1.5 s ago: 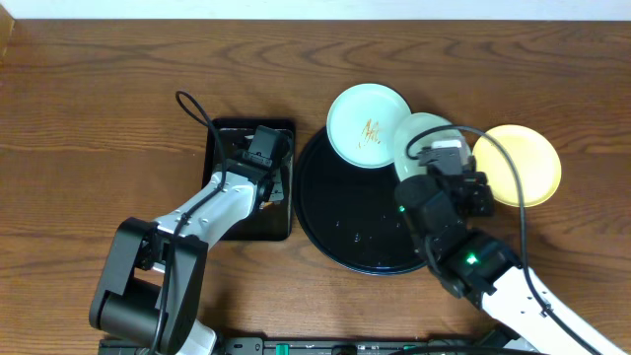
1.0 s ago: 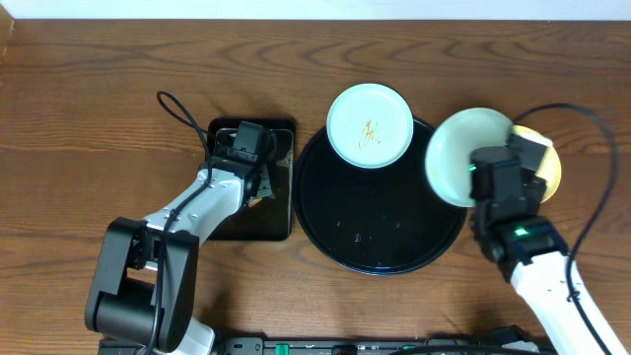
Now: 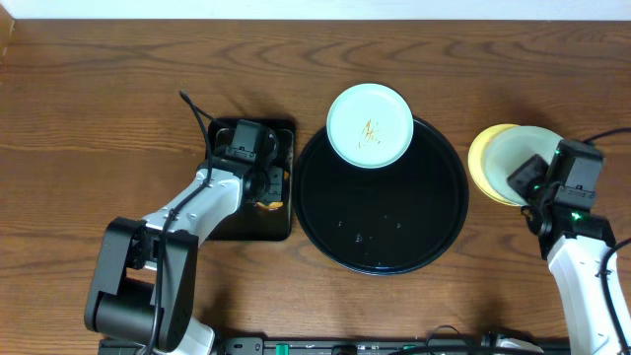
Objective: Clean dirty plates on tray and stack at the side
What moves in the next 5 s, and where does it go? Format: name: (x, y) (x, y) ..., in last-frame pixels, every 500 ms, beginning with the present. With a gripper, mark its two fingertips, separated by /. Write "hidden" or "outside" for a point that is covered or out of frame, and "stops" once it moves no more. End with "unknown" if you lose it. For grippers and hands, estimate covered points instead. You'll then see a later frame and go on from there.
orange and green sponge: (271, 189) (269, 186) (268, 183) (266, 180) stops
robot's left gripper: (267, 187)/(269, 187) (247, 182)/(272, 184) (261, 174)/(263, 174) (245, 164)/(274, 168) (262, 166)/(264, 167) (242, 168)/(276, 172) (251, 179)/(267, 181) (239, 166)/(275, 169) (245, 167)/(275, 169) (251, 167)/(273, 169) (257, 170)/(265, 171)
robot's right gripper: (524, 166)/(542, 183) (465, 188)/(485, 199) (458, 191)/(475, 199) (457, 193)/(475, 199) (458, 195)/(474, 201) (458, 196)/(474, 202) (458, 197)/(473, 203) (458, 197)/(473, 203) (458, 196)/(474, 202) (445, 181)/(463, 186) (419, 144)/(440, 146)

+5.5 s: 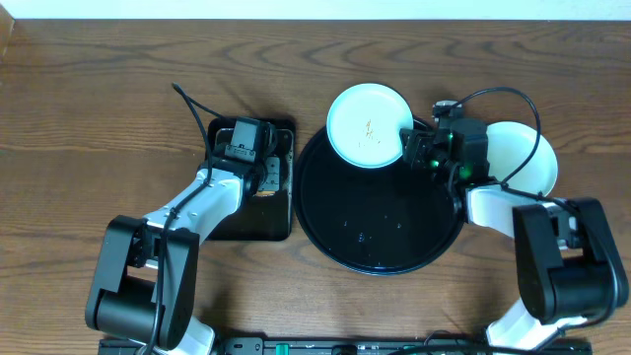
pale green plate: (370, 125) (370, 125) (367, 166) (380, 206) (383, 208) (383, 209) (381, 209) (381, 209) (380, 206) stops
orange and green sponge: (265, 177) (265, 177) (264, 179) (280, 172) (333, 182) (380, 200) (398, 212) (399, 217) (385, 206) (371, 193) (376, 194)
robot's left gripper: (260, 170)/(262, 171) (260, 171)/(262, 171) (259, 174)/(260, 174) (274, 169)/(276, 170) (327, 179)/(329, 180) (382, 194)/(383, 195) (396, 212)/(398, 212) (397, 213)/(398, 213) (386, 208)/(388, 209) (351, 188)/(353, 188) (372, 196)/(374, 197)
robot's right gripper: (403, 130)/(423, 131) (407, 137)/(412, 138) (406, 160)/(406, 160) (426, 206)/(426, 206) (427, 207)/(431, 208) (424, 208)/(426, 208) stops

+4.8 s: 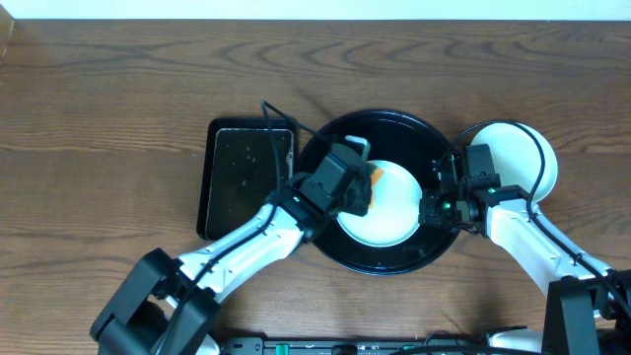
pale green plate: (380, 203) (379, 203) (379, 205) (378, 206) (378, 206) (378, 205) (371, 186) (382, 173) (402, 168) (403, 163) (394, 159)
orange and green sponge: (369, 186) (386, 206) (354, 190) hidden (262, 178) (261, 187) stops
robot's left gripper: (362, 181)/(364, 182) (380, 206)/(381, 207) (339, 184)/(340, 184) (297, 179)/(298, 179) (252, 172)/(254, 172) (249, 181)/(251, 181) (250, 183)/(251, 183) (250, 183)/(252, 183) (252, 181)/(254, 181) stops
robot's right gripper: (424, 210)/(424, 210) (424, 211)/(424, 211) (423, 212)/(423, 212) (417, 209)/(431, 211) (419, 208)/(429, 210) (415, 191)/(420, 192) (407, 180)/(407, 180) (425, 161)/(425, 161) (455, 153)/(455, 153) (438, 152)/(438, 152) (416, 151)/(416, 151)

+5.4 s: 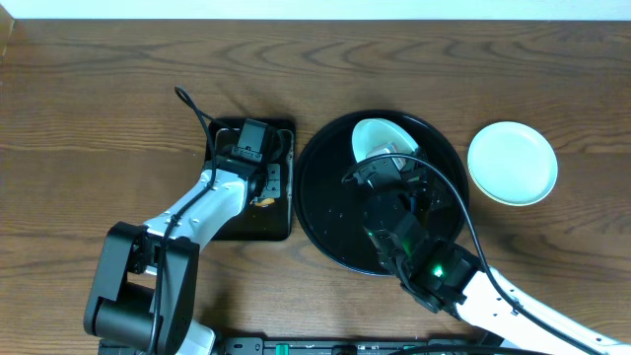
pale green plate: (387, 156) (428, 156) (499, 151) (517, 159) (513, 163) stops
orange and green sponge: (264, 187) (264, 187) (264, 187) (264, 187) (269, 180) (268, 175) (267, 183) (265, 182) (241, 170) (226, 182) (258, 188)
black rectangular tray: (246, 179) (246, 179) (246, 179) (246, 179) (246, 179) (246, 179) (246, 179) (239, 178) (222, 176) (222, 176) (247, 175)
robot's left gripper: (257, 181)/(258, 181) (257, 181)/(258, 181) (257, 181)/(258, 181) (257, 181)/(259, 181) (264, 174)/(265, 174) (242, 169)/(243, 169) (269, 176)/(270, 176) (261, 184)/(263, 184) (236, 168)/(237, 167) (221, 182)/(223, 182) (260, 185)/(262, 185)
robot's right gripper: (421, 151)/(421, 151) (470, 157)/(470, 157) (546, 169)/(546, 169) (560, 164)/(577, 180) (502, 161)/(518, 171) (469, 168)/(482, 173) (469, 171)/(479, 175) stops

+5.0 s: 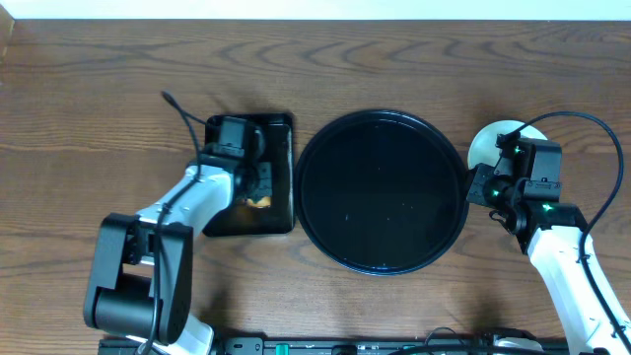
orange and green sponge: (258, 188) (260, 188) (266, 190) (273, 191) (269, 202) (263, 213) (265, 210) (276, 207) (277, 203) (275, 197) (274, 198)
black rectangular tray: (247, 175) (245, 174) (245, 174) (246, 174) (241, 182) (236, 191) (238, 190) (247, 189) stops
robot's left gripper: (260, 185)/(262, 185) (256, 183)/(258, 183) (269, 187)/(273, 187) (272, 184)/(274, 184) (271, 187)/(276, 188) (257, 218)/(263, 219) (267, 201)/(271, 202) (279, 201)/(282, 203) (270, 190)/(275, 192) (255, 174)/(271, 179) (266, 182)/(284, 188)

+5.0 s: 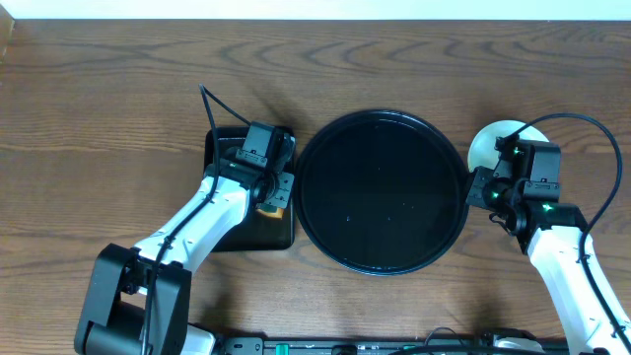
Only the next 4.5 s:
orange and green sponge: (274, 198) (275, 198) (274, 195) (272, 192) hidden (252, 182) hidden (248, 180) stops
robot's left gripper: (266, 182)/(284, 188) (266, 187)/(284, 193) (267, 194)/(280, 198) (269, 192)/(271, 193) (258, 178)/(260, 178) (238, 174)/(251, 174) (233, 170)/(265, 171) (208, 214)/(248, 214) (193, 225)/(235, 224) (177, 243)/(222, 244)
robot's right gripper: (468, 178)/(477, 181) (468, 178)/(477, 181) (468, 179)/(477, 182) (468, 180)/(477, 183) (468, 180)/(477, 183) (468, 180)/(477, 183) (455, 178)/(468, 181) (434, 190)/(480, 194) (466, 206)/(522, 209) (473, 233)/(530, 236)

